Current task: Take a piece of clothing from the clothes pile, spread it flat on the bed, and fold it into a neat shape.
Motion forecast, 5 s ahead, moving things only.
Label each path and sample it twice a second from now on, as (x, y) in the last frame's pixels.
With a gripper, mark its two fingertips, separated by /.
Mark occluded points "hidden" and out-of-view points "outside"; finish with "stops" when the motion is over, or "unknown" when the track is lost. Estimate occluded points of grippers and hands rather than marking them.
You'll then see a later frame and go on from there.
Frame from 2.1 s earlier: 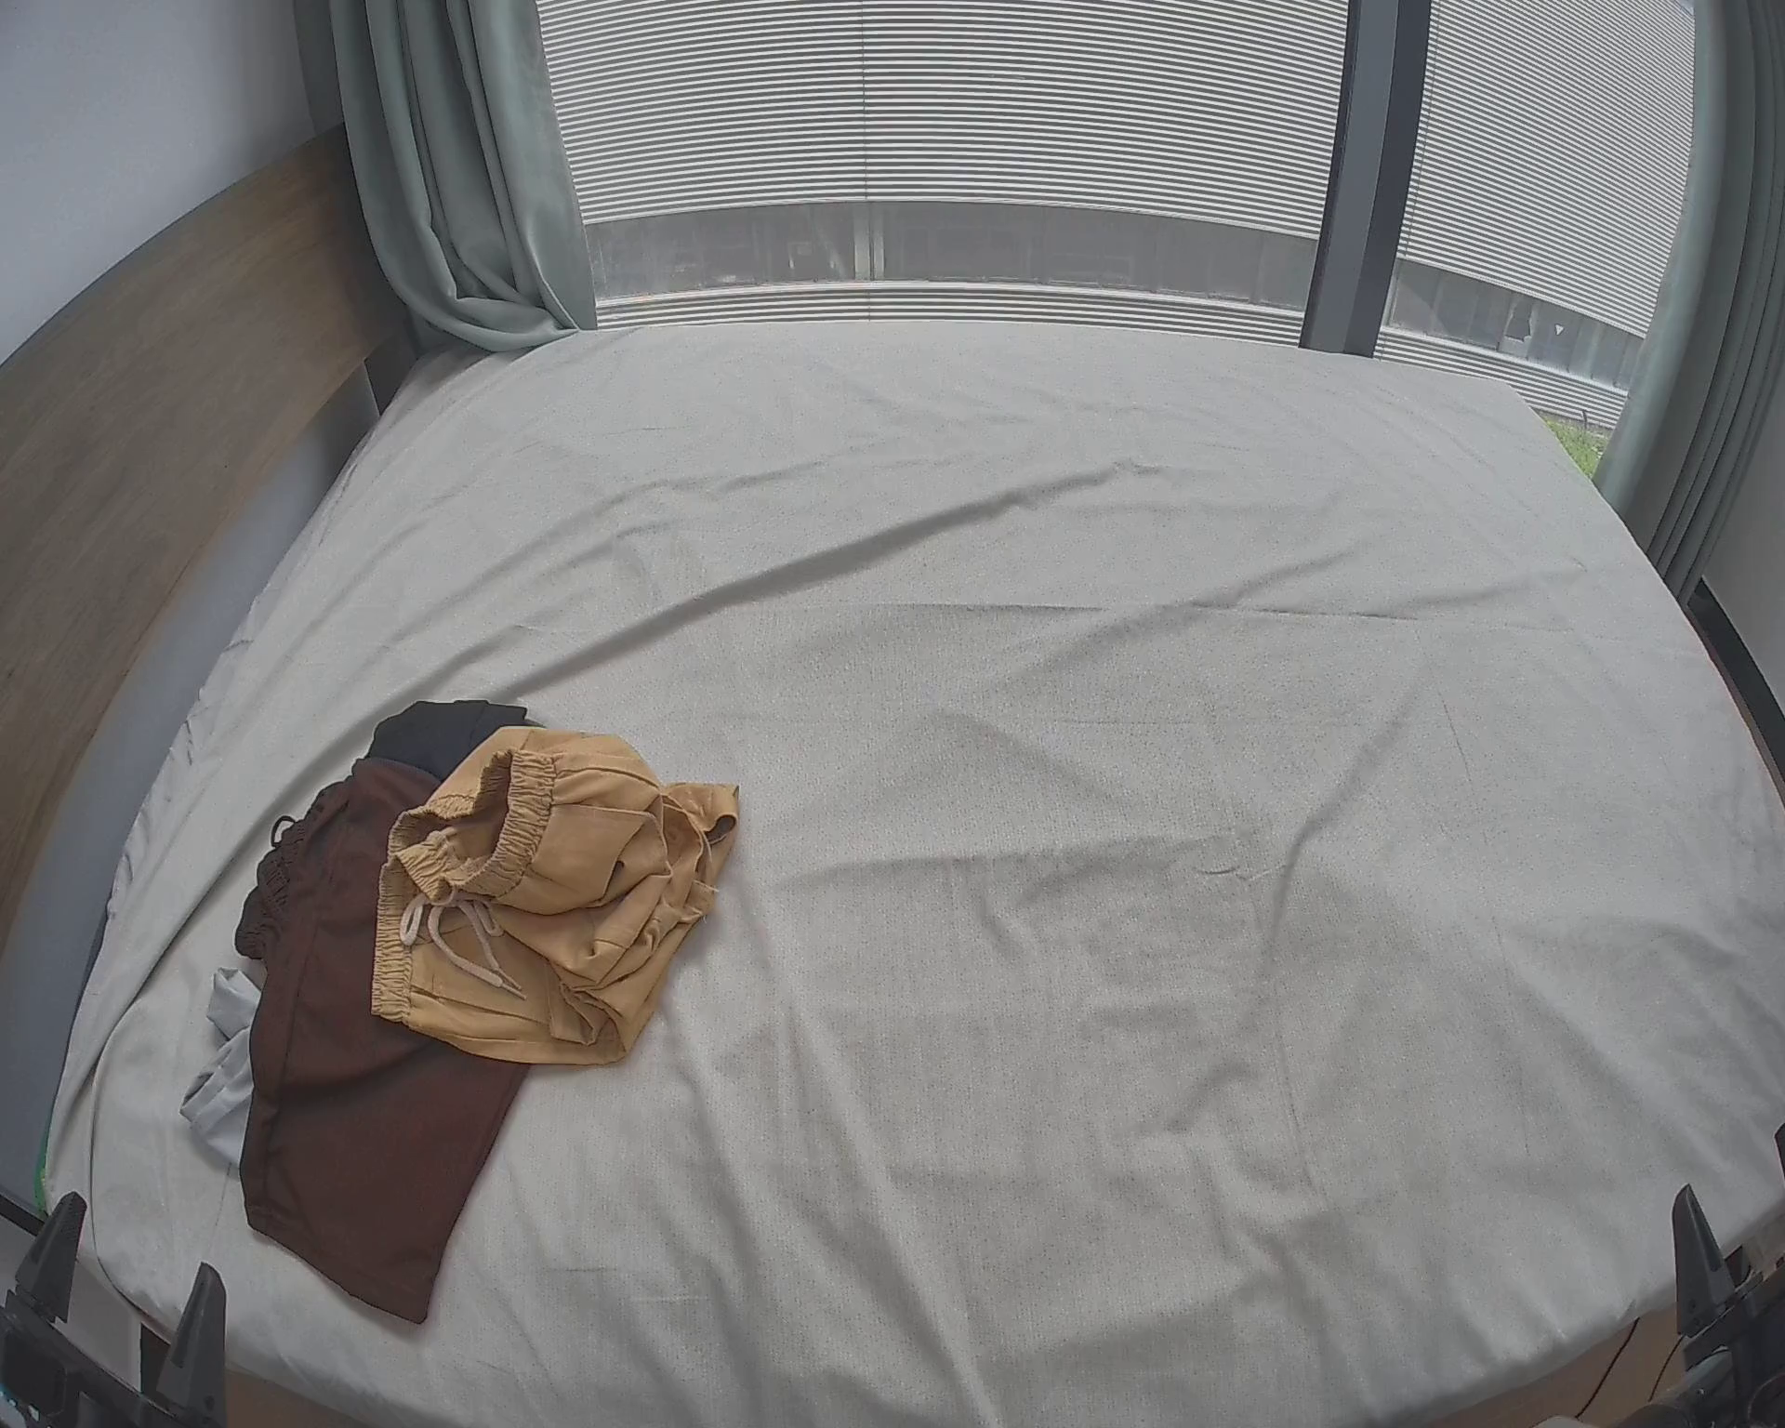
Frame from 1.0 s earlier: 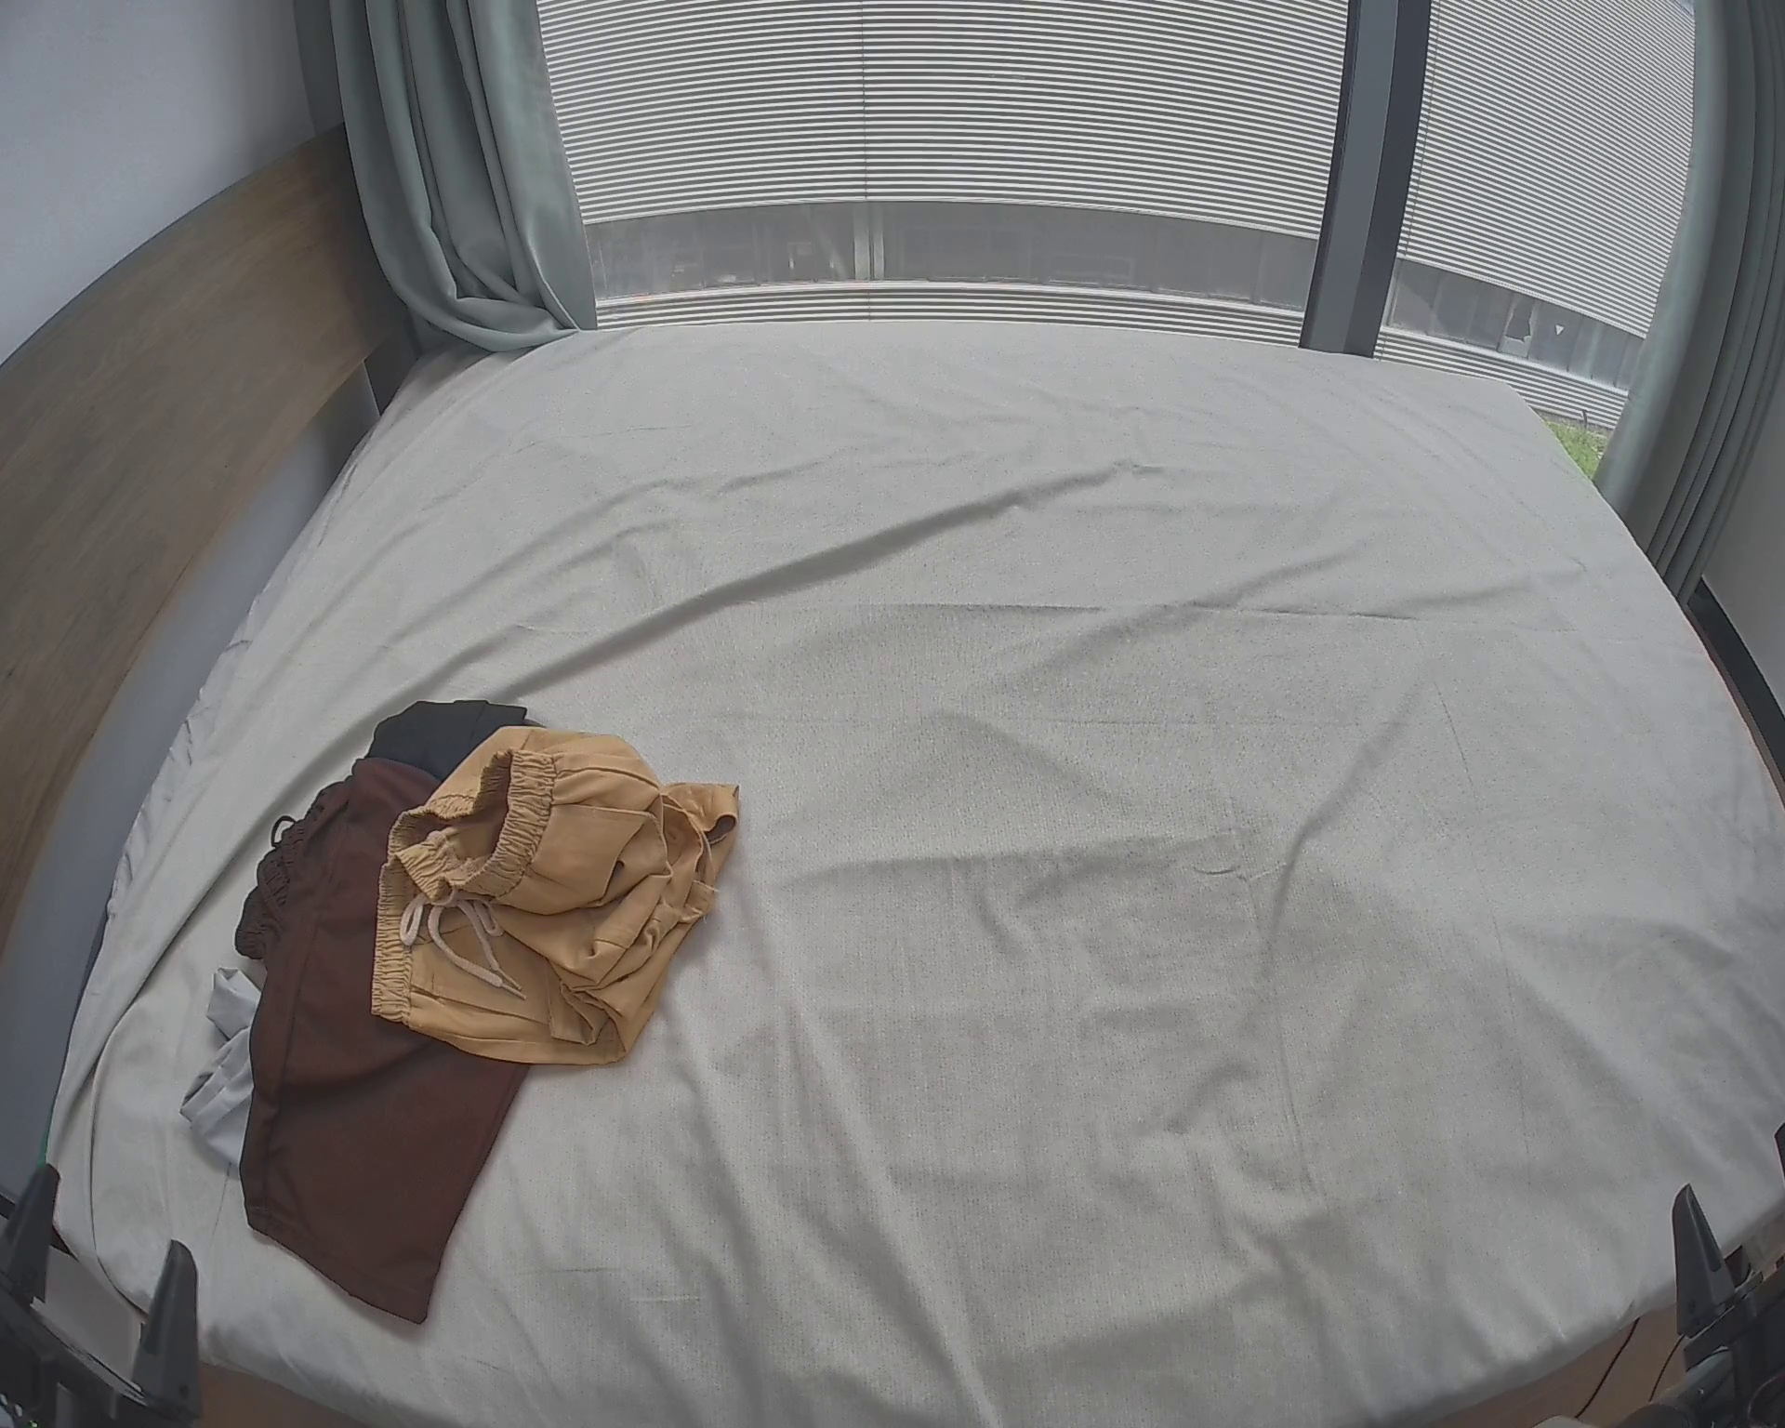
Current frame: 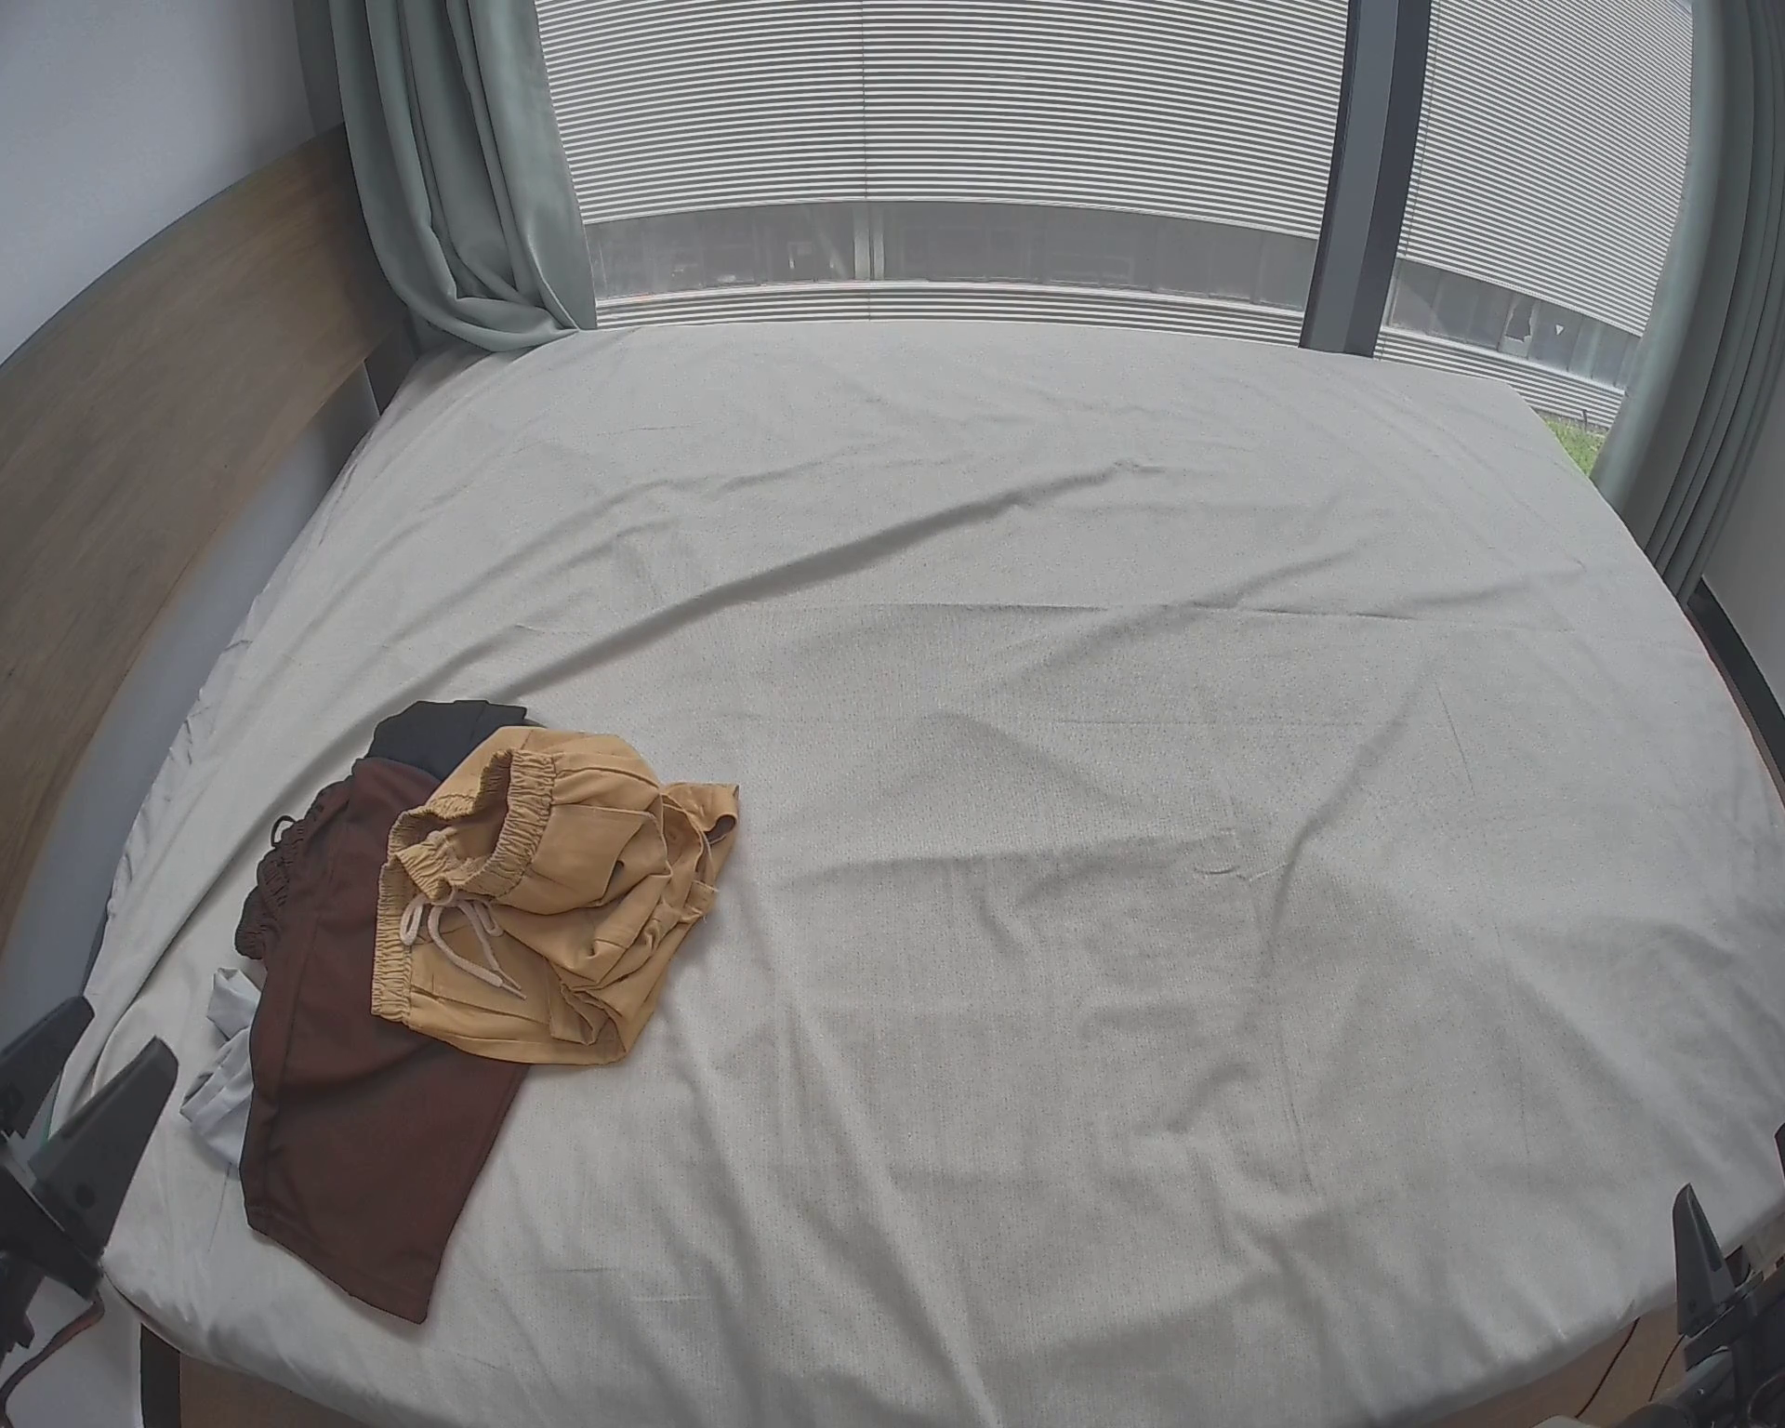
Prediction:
robot's left gripper: (91, 987)/(166, 1031) (182, 848)/(271, 836) (282, 834)/(372, 812) (350, 808)/(442, 775) (397, 771)/(488, 738) (450, 793)/(539, 762) (500, 795)/(586, 764) (545, 798)/(632, 770) (591, 798)/(596, 797) (595, 786)/(599, 782) (587, 761)/(589, 756)

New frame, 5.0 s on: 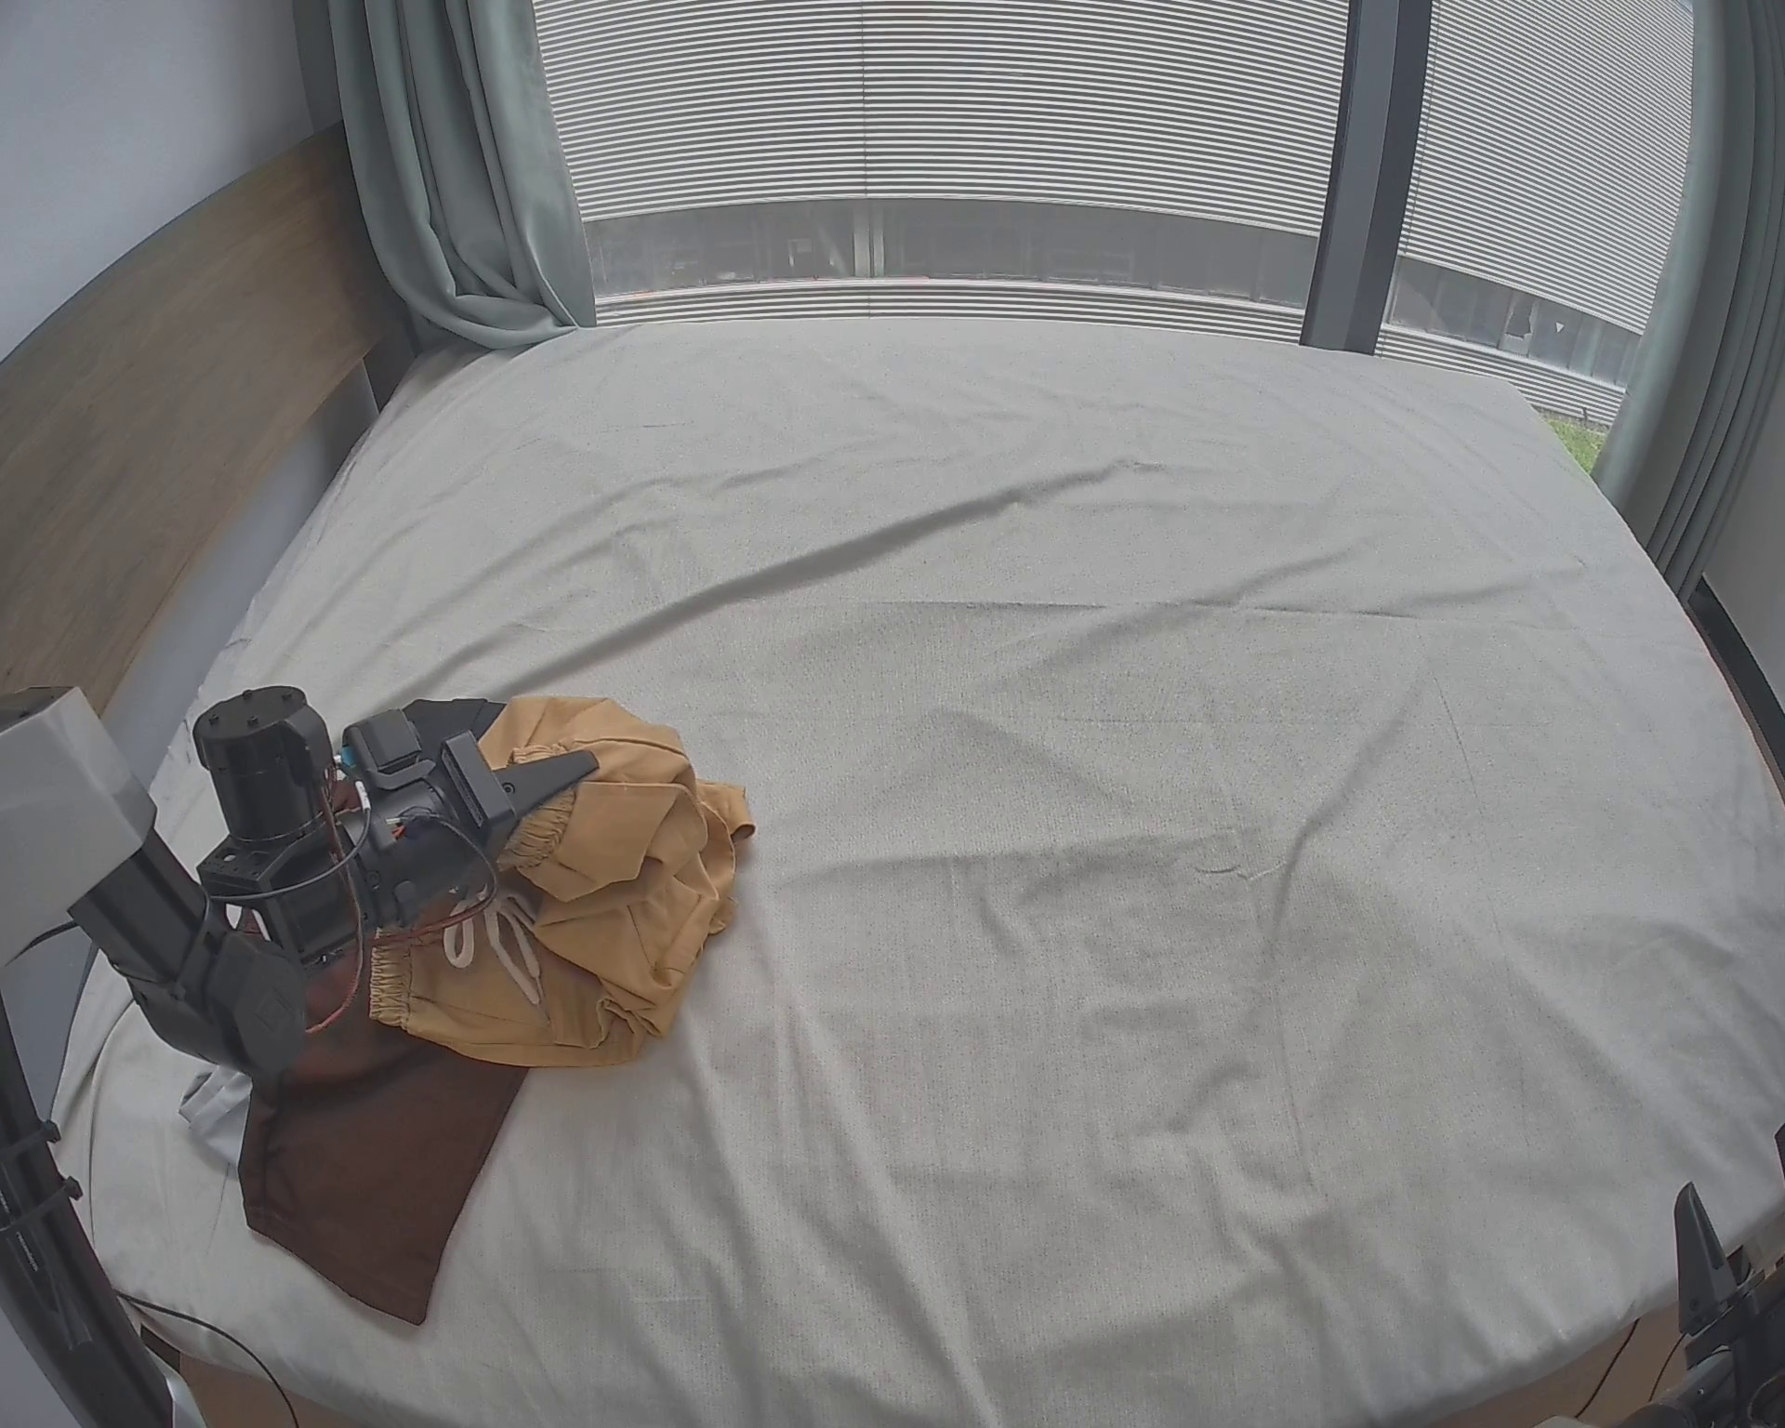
tan drawstring shorts: (563, 890) (584, 890) (605, 890) (678, 884) (773, 879) (904, 908) (1012, 942) (1098, 964) (1125, 960) (1152, 957) (1070, 995)
robot's left gripper: (587, 761)/(589, 756) (592, 768)/(594, 763) (630, 747)/(631, 741) (680, 717)/(680, 709) (792, 675)/(791, 666) (922, 683)/(922, 673) (1103, 677)/(1104, 665) (1311, 672)/(1313, 659) (1407, 508)/(1405, 489) (1096, 629)/(1095, 616) (909, 796)/(909, 788)

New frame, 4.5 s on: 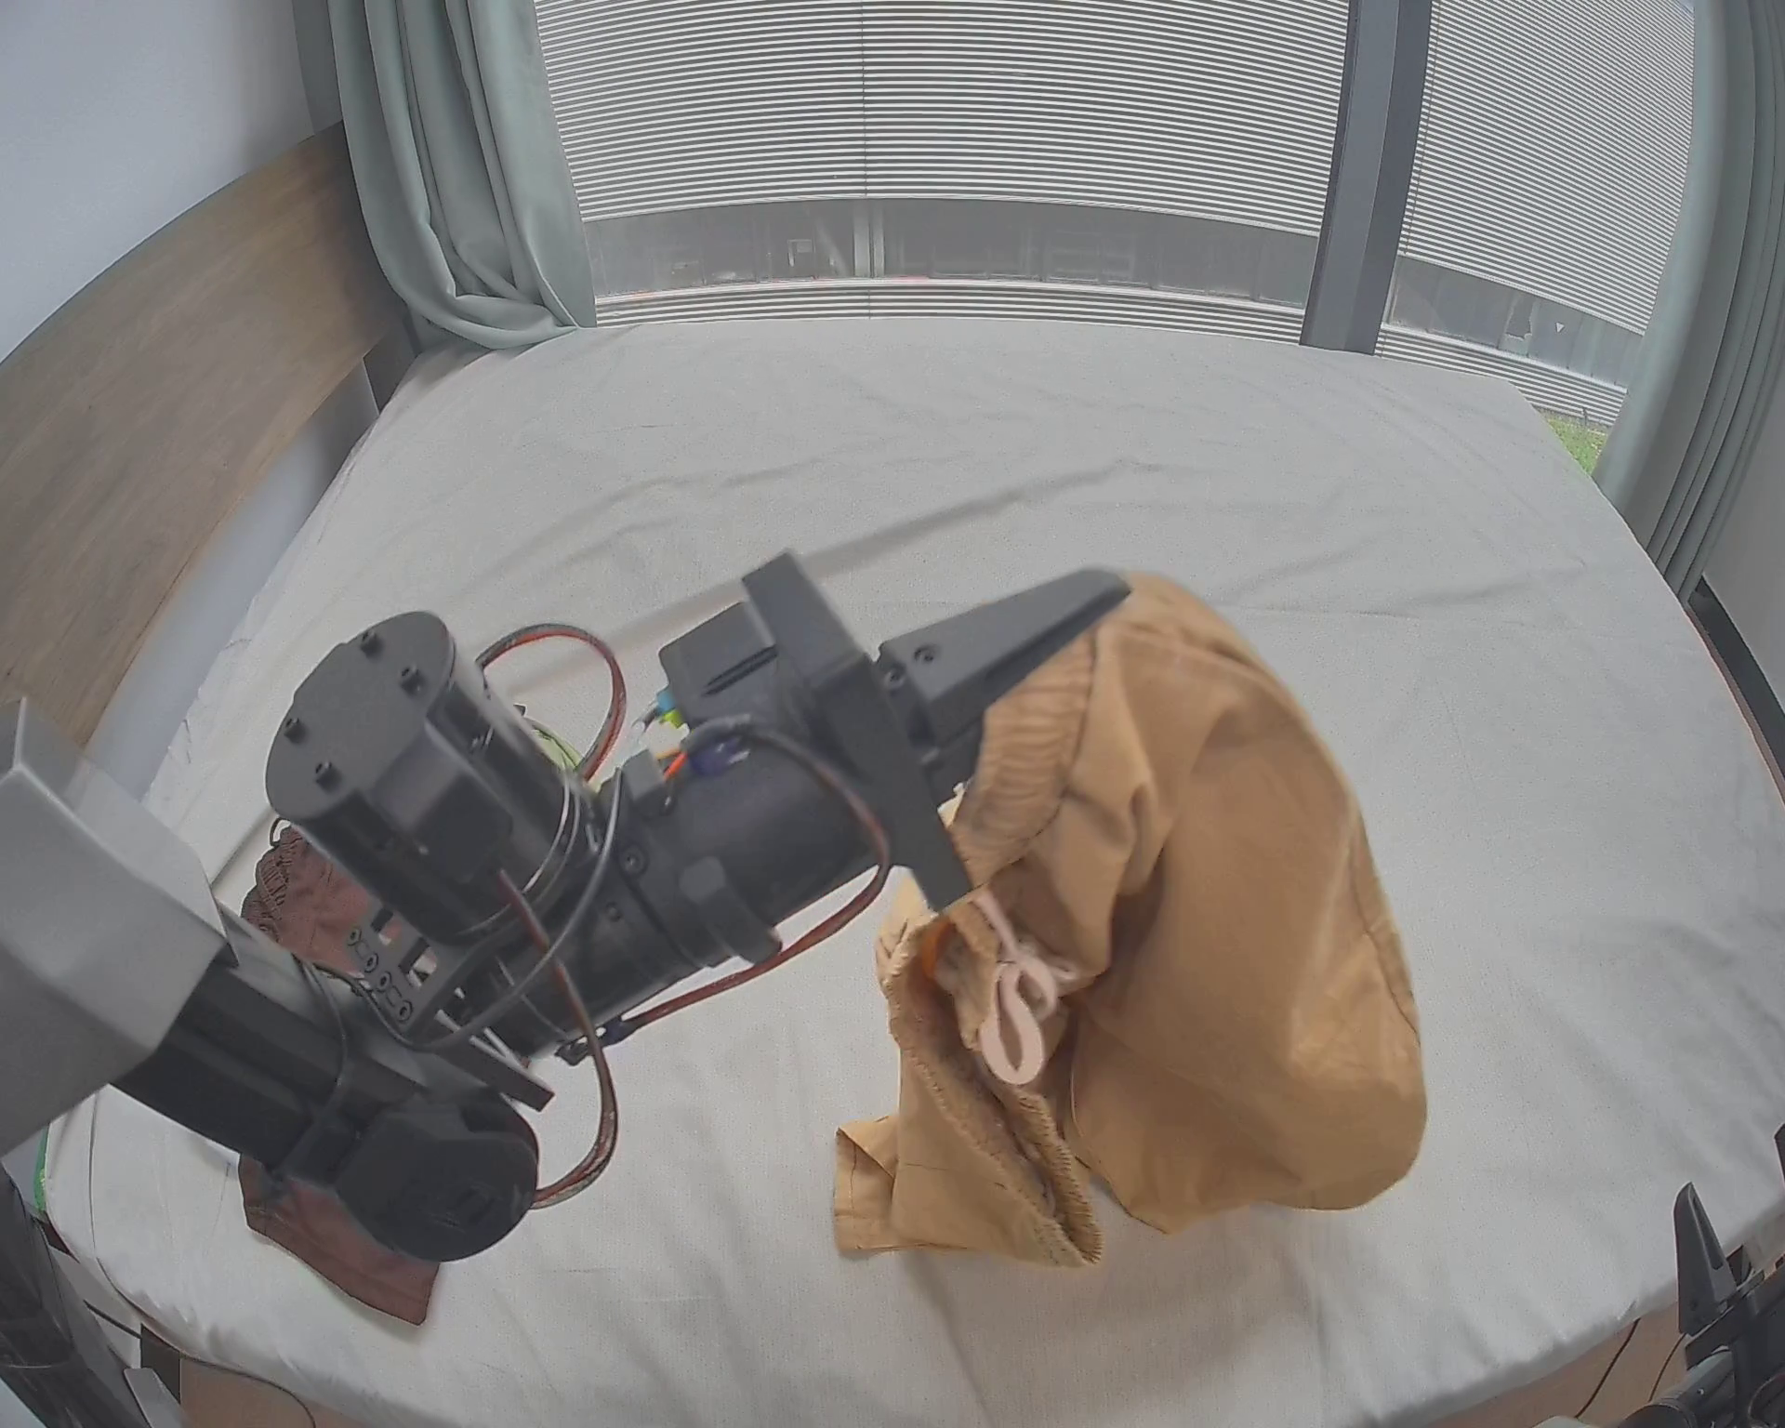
tan drawstring shorts: (1152, 957) (1070, 995) (997, 1033) (962, 1058) (926, 1063) stops
robot's left gripper: (1096, 629)/(1095, 616) (909, 796)/(909, 788) (812, 920)/(814, 917) (697, 972)/(700, 972) (615, 978)/(618, 979) (620, 1031)/(624, 1034) (619, 1034)/(623, 1036) (619, 1030)/(623, 1033) (615, 1025)/(619, 1027) (608, 1013)/(611, 1016) (609, 1010)/(612, 1012)
robot's right gripper: (1693, 1180)/(1783, 1125) (1693, 1180)/(1783, 1125) (1693, 1180)/(1783, 1125) (1693, 1180)/(1783, 1125) (1692, 1181)/(1783, 1125) (1691, 1182)/(1783, 1124) (1705, 1167)/outside (1778, 1025)/outside (1638, 877)/(1687, 853) (1465, 783)/(1531, 777) (1366, 827)/(1437, 826)

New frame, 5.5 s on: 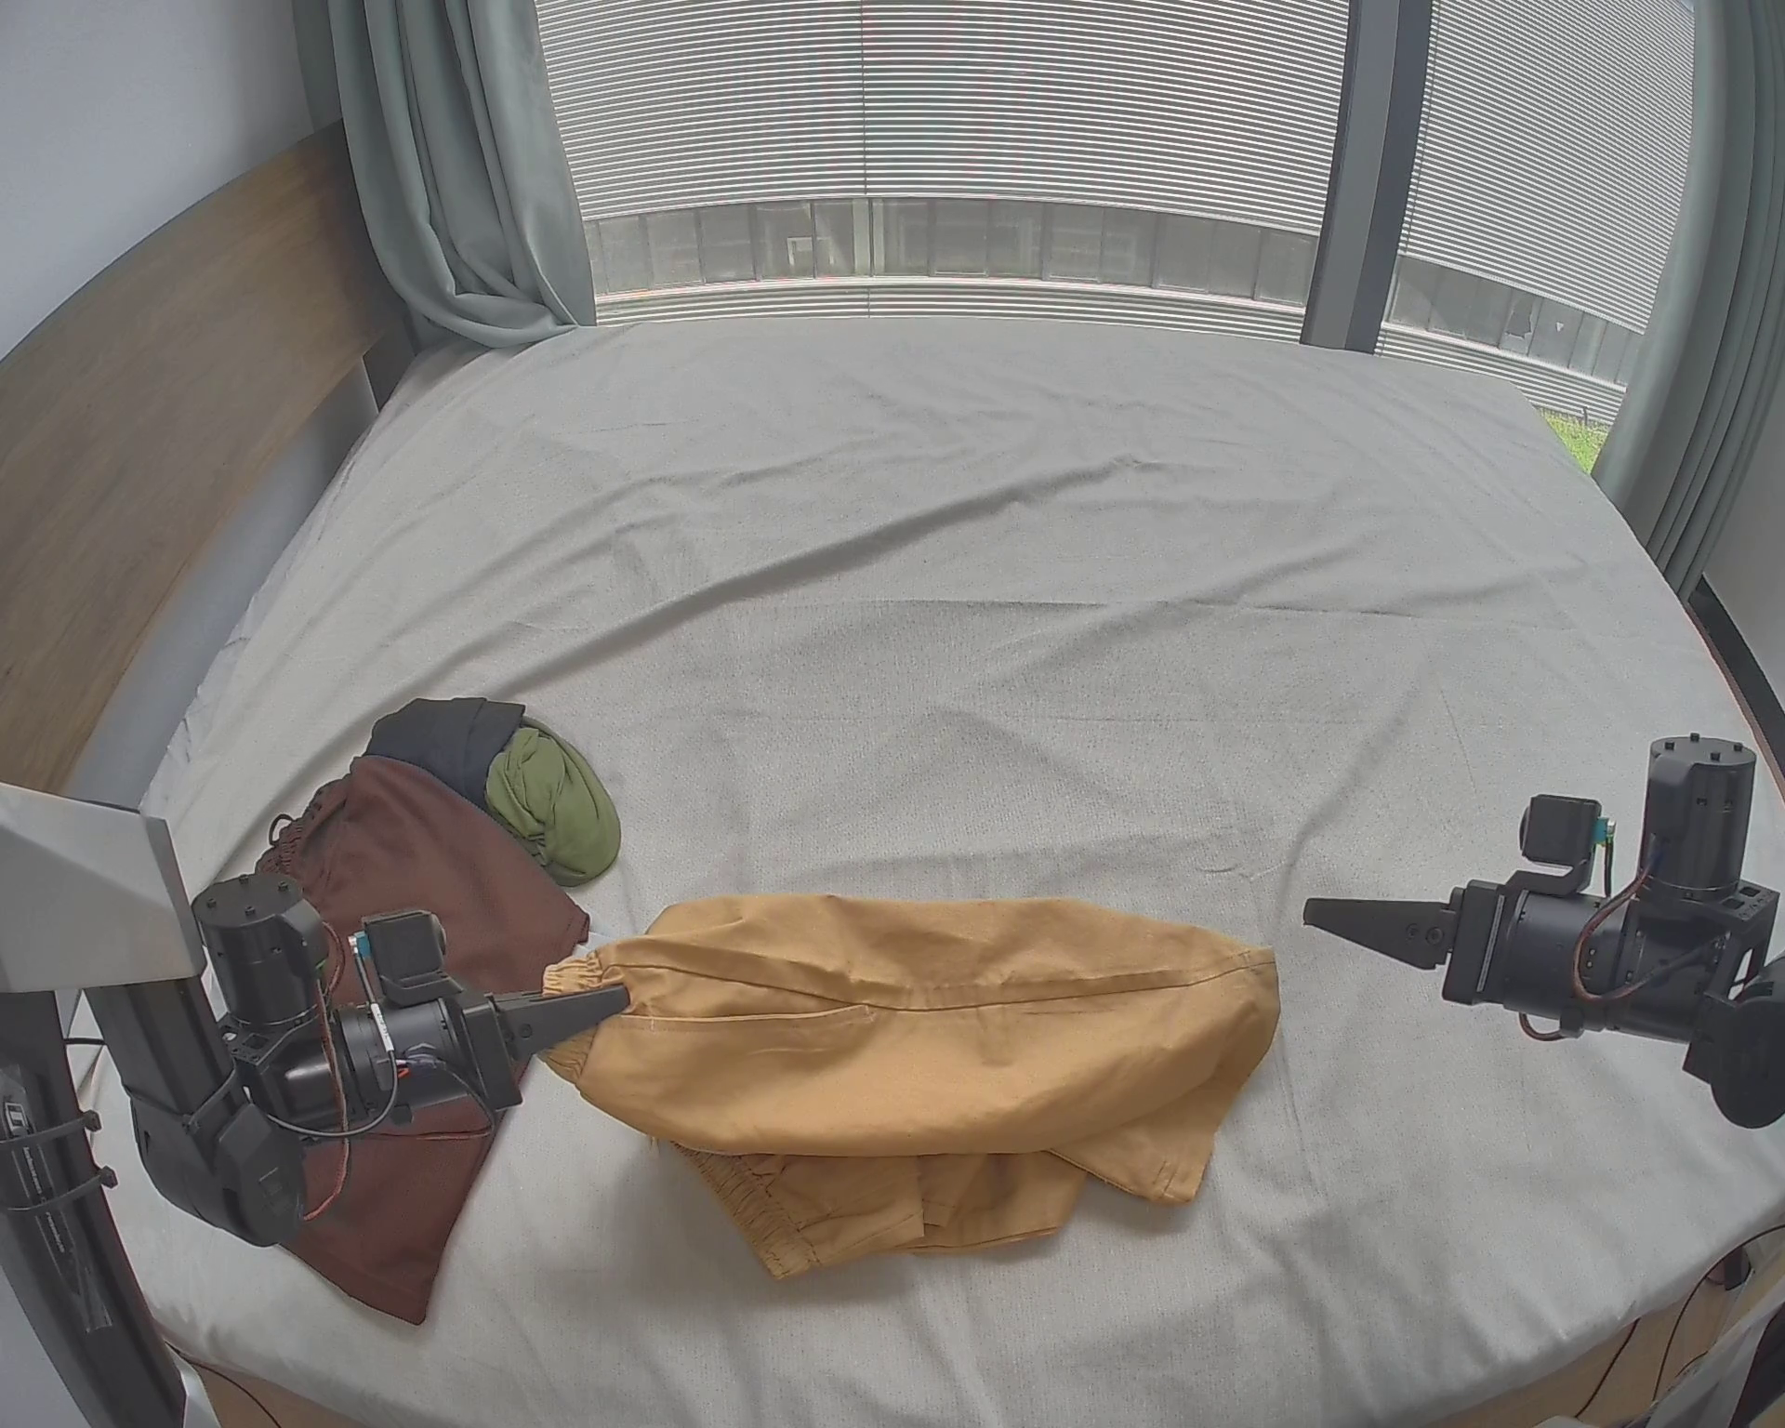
robot's left gripper: (619, 990)/(622, 992) (620, 983)/(623, 984) (621, 974)/(624, 976) (618, 964)/(621, 965) (617, 957)/(621, 959) (617, 956)/(620, 957) (617, 956)/(621, 957) (618, 956)/(621, 958) (610, 943)/(613, 944) (595, 930)/(598, 931) (592, 932)/(595, 933)
robot's right gripper: (1309, 903)/(1381, 911) (1277, 910)/(1351, 920) (1266, 935)/(1338, 950) (1243, 959)/(1311, 980) (1222, 960)/(1286, 982) (1197, 980)/(1249, 1003) (1218, 990)/(1255, 1009) (1202, 986)/(1234, 998) (1195, 1042)/(1197, 1042) (1184, 1138)/(1186, 1137) (1176, 1165)/(1183, 1160)

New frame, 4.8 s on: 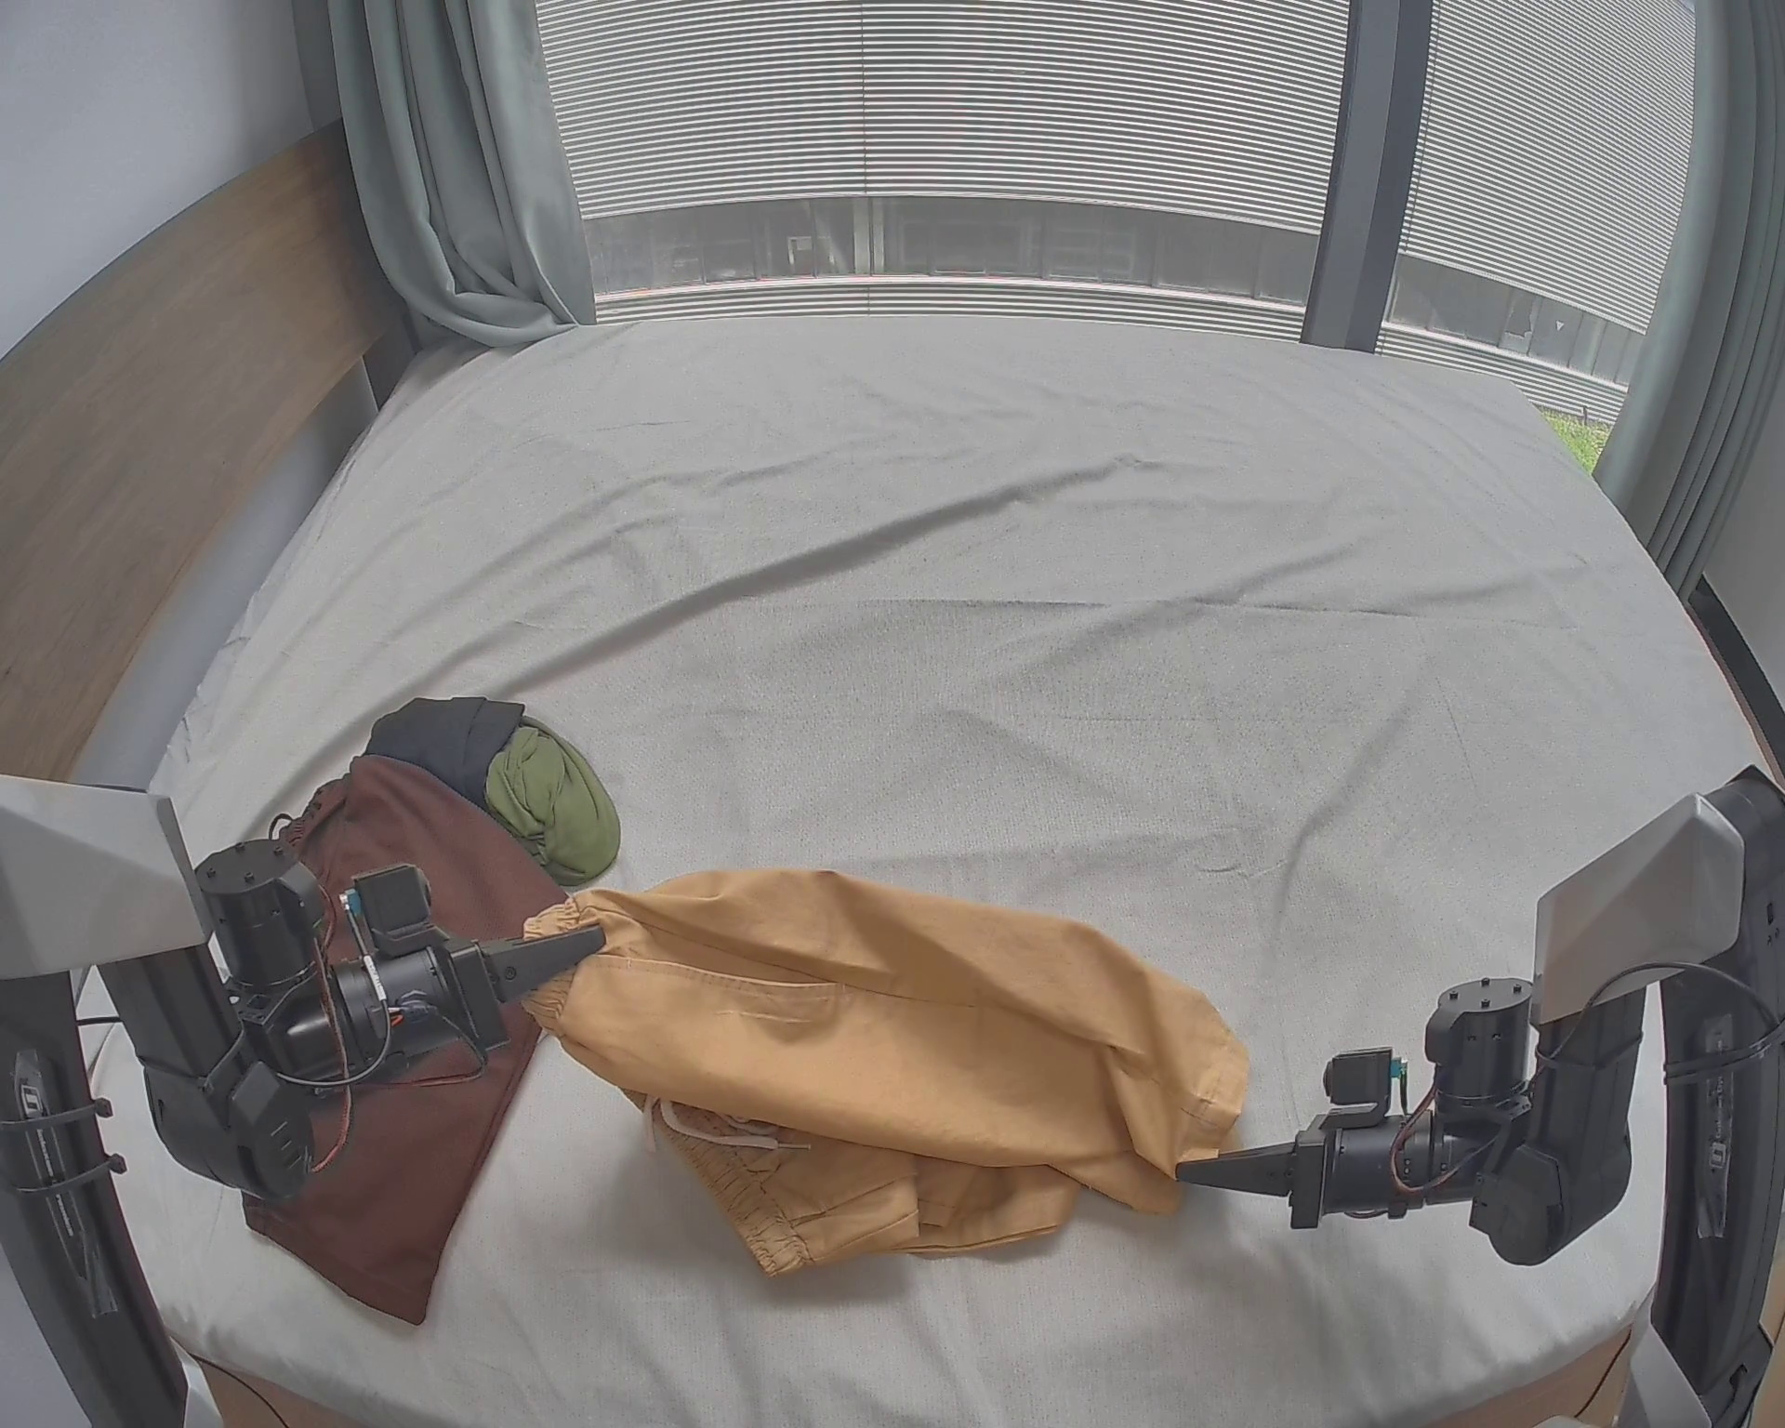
tan drawstring shorts: (895, 1063) (898, 1060) (903, 1060) (904, 1060) (904, 1060) (904, 1054) (906, 1040) (908, 1026) (913, 1004) (919, 976) (927, 959)
robot's left gripper: (592, 931)/(595, 932) (594, 936)/(597, 937) (597, 939)/(600, 941) (596, 938)/(599, 940) (598, 939)/(601, 940) (600, 939)/(603, 940) (600, 927)/(603, 929) (590, 887)/(594, 890) (581, 836)/(585, 837) (566, 795)/(570, 796) (558, 794)/(562, 794)
robot's right gripper: (1181, 1166)/(1182, 1165) (1154, 1140)/(1196, 1111) (1171, 1071)/(1213, 1047) (1162, 1022)/(1201, 1006) (1150, 1024)/(1191, 1007) (1171, 1026)/(1173, 1025) (1180, 1021)/(1182, 1020) (1208, 955)/(1211, 954) (1241, 879)/(1243, 878) (1260, 831)/(1262, 830) (1292, 781)/(1294, 780)

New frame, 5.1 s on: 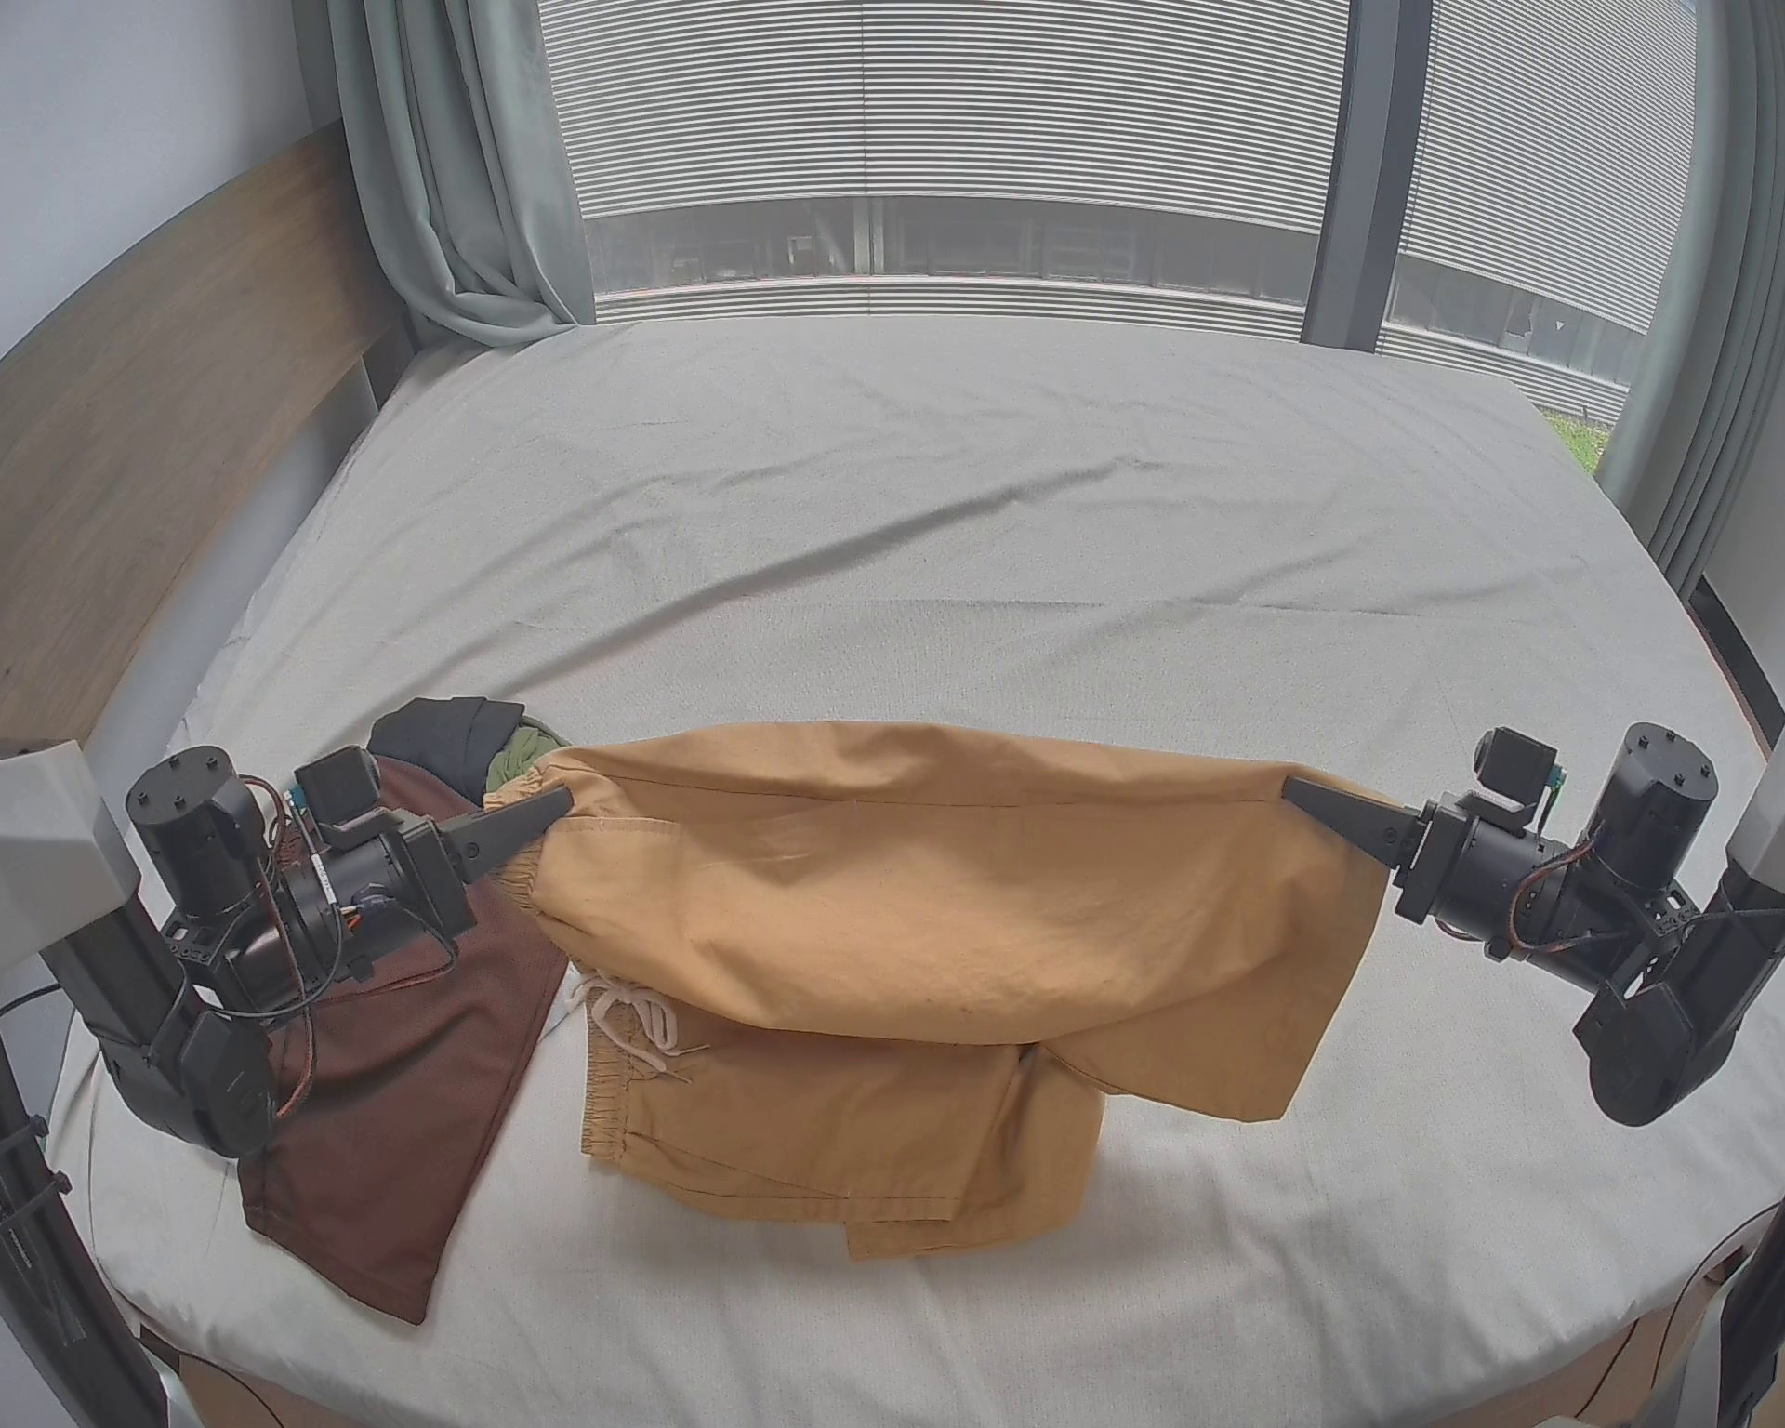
tan drawstring shorts: (929, 957) (929, 951) (929, 945) (929, 943) (915, 923) (904, 920) (901, 915) (895, 918) (890, 923) (886, 932) (873, 957)
robot's left gripper: (555, 792)/(558, 793) (548, 790)/(551, 791) (546, 791)/(549, 792) (547, 785)/(550, 786) (536, 758)/(539, 758) (553, 732)/(557, 731) (581, 679)/(585, 677) (603, 676)/(607, 674) (607, 673)/(611, 670) (605, 678)/(619, 669) (594, 705)/(649, 660)
robot's right gripper: (1295, 776)/(1297, 776) (1311, 760)/(1313, 760) (1322, 749)/(1324, 749) (1320, 736)/(1323, 736) (1308, 672)/(1310, 673) (1272, 666)/(1274, 667) (1244, 652)/(1246, 653) (1218, 667)/(1220, 668) (1203, 681)/(1205, 682) (1200, 675)/(1202, 676) (1181, 683)/(1220, 706)

